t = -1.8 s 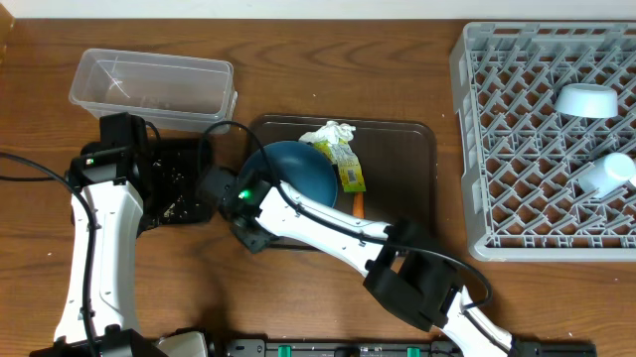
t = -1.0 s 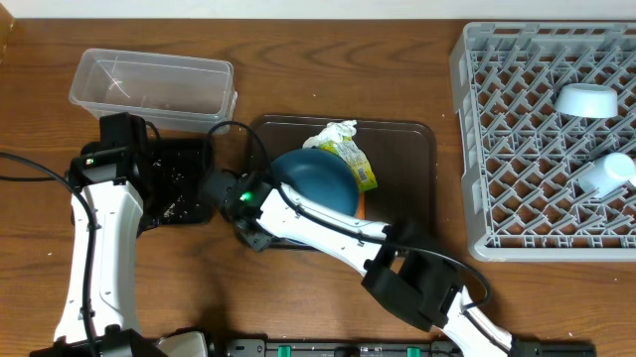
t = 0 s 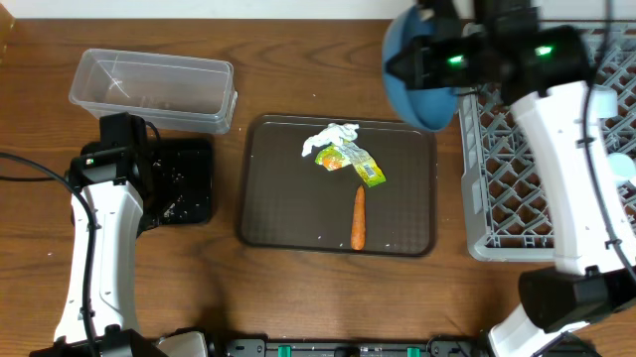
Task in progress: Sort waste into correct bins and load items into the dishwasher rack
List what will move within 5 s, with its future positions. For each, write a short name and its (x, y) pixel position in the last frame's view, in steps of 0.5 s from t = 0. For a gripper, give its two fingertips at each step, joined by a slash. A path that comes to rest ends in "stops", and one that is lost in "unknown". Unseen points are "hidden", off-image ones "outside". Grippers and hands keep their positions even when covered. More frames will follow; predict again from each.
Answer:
blue plate: (422, 67) (455, 60) (489, 53) (506, 46) (496, 47) (514, 52) (527, 57) (540, 61) (547, 75) (552, 92) (555, 98)
right gripper: (388, 65)/(397, 73) (427, 53)/(436, 61) (467, 41)/(475, 48) (492, 31)/(500, 38) (489, 35)/(497, 41) (515, 40)/(522, 46) (528, 48)/(535, 54) (540, 55)/(547, 61) (554, 60)/(572, 76) (568, 64)/(600, 93) (508, 86)/(537, 107)

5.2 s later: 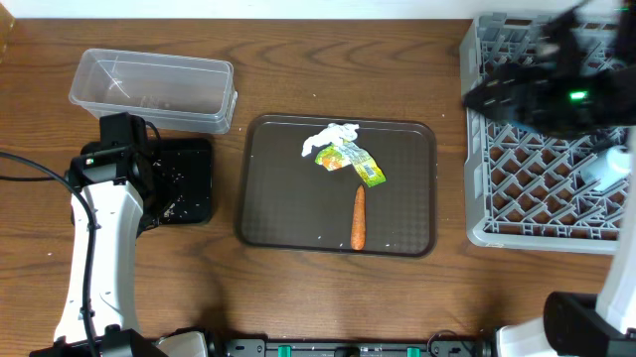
left gripper: (159, 216)/(181, 184) (159, 216)/(181, 184) (159, 216)/(181, 184) (159, 216)/(181, 184) (159, 216)/(181, 184) (159, 216)/(181, 184) (159, 216)/(181, 184) (159, 216)/(181, 184) (159, 216)/(181, 184) (159, 228)/(188, 186) (182, 252)/(224, 198)
right gripper: (464, 99)/(487, 111) (360, 138)/(364, 172) (338, 143)/(342, 178) (331, 139)/(335, 173) (333, 134)/(335, 166) (338, 130)/(340, 160) (363, 122)/(362, 152) (468, 99)/(458, 134) stops

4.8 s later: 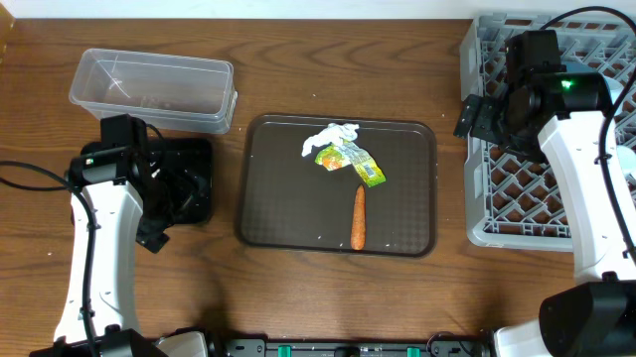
orange carrot: (358, 218) (358, 218) (358, 218) (358, 218) (358, 218) (358, 218) (358, 218) (358, 218) (356, 218) (333, 207) (243, 168)
left gripper: (160, 246)/(199, 188) (216, 261)/(261, 211) (279, 251)/(312, 226) (343, 241)/(362, 241) (349, 235)/(375, 237) (351, 234)/(374, 238) (351, 233)/(370, 236) (351, 232)/(368, 234) (350, 232)/(367, 234) (327, 218)/(347, 220) (240, 179)/(262, 173)

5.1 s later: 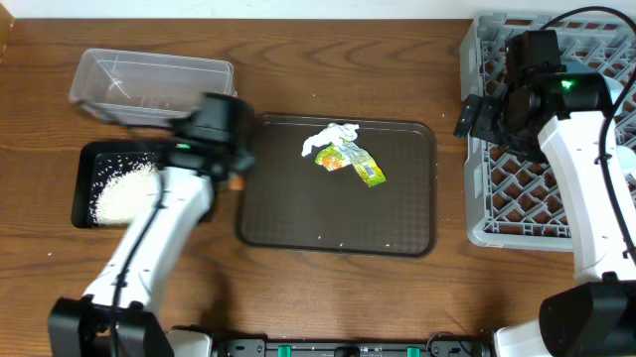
orange carrot: (223, 160) (140, 172) (150, 184) stops
yellow-green wrapper: (352, 163) (352, 163) (352, 163) (352, 163) (352, 163) (352, 163) (352, 163) (344, 157) (331, 148) (318, 140) (255, 115)
left gripper: (221, 171)/(242, 163) (140, 184)/(150, 171) (145, 193)/(155, 178) (153, 195)/(176, 156) (233, 171)/(266, 128) (327, 182)/(355, 153) (346, 188)/(377, 160) (344, 178)/(372, 154) (332, 165)/(353, 147) (320, 151)/(335, 140) (261, 124)/(272, 114)

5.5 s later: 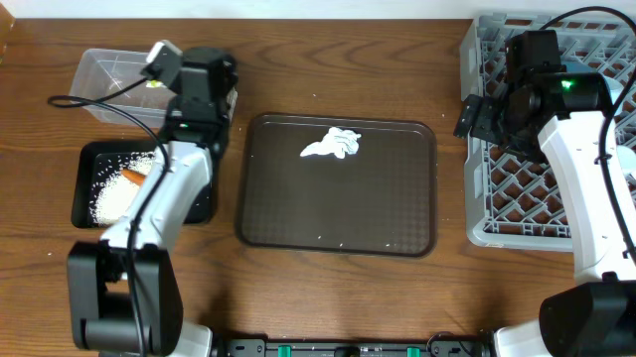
yellow-green wrapper: (181, 87) (189, 102) stops
crumpled white tissue: (333, 143) (333, 143) (333, 143) (333, 143) (333, 143) (334, 143) (337, 142) (336, 138) (316, 119) (278, 99) (212, 76)
left gripper: (190, 93)/(199, 82) (189, 103)/(204, 87) (202, 114)/(232, 77) (265, 145)/(295, 108) (316, 172)/(345, 132) (321, 174)/(342, 130) (324, 164)/(339, 137) (322, 154)/(334, 137) (305, 132)/(317, 116) (268, 110)/(280, 95) (203, 88)/(214, 75)

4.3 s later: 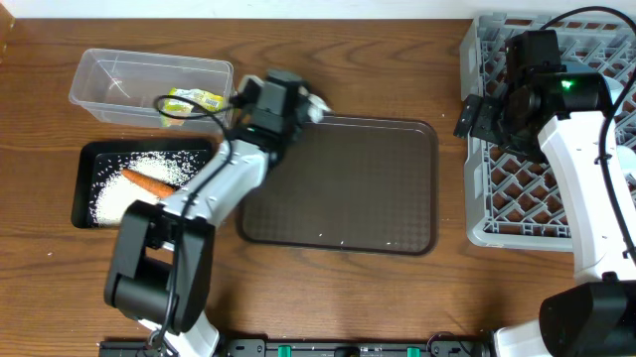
crumpled white tissue: (304, 108) (238, 85) (188, 86) (173, 94) stops
left gripper: (294, 118)/(306, 103) (229, 97)/(240, 83) (184, 98)/(201, 78) (165, 132)/(191, 98) (157, 205)/(195, 151) (154, 275)/(203, 203) (154, 276)/(202, 204) (149, 291)/(195, 215) (150, 313)/(192, 239) (155, 322)/(194, 257) (171, 224)/(219, 213)

